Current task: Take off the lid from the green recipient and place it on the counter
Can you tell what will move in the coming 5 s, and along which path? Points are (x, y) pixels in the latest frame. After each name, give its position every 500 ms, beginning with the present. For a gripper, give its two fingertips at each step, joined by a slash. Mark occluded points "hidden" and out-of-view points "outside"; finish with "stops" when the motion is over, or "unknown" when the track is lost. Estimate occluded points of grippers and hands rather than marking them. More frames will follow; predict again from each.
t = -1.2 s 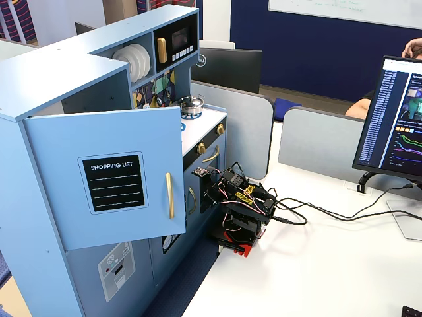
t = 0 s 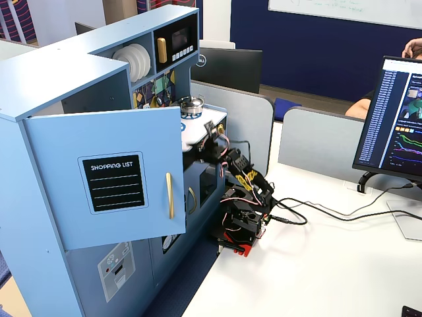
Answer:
green lid: hidden hidden hidden hidden hidden hidden hidden (161, 108) (174, 121) (178, 129) (178, 131)
black robot gripper: (175, 166)/(177, 169) (170, 148)/(172, 156) (164, 131)/(166, 143) (161, 120)/(163, 135) (161, 122)/(163, 135) (162, 129)/(163, 134) (165, 119)/(166, 123) (176, 109)/(176, 114) (185, 122)/(185, 127) (186, 131)/(187, 136) (181, 129)/(185, 138)

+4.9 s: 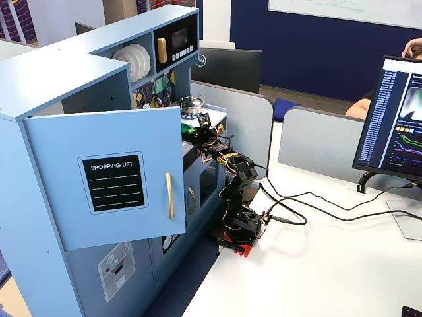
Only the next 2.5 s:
black robot gripper: (182, 133)/(186, 139) (187, 155)/(190, 161) (198, 194)/(199, 196) (203, 212)/(204, 214) stops

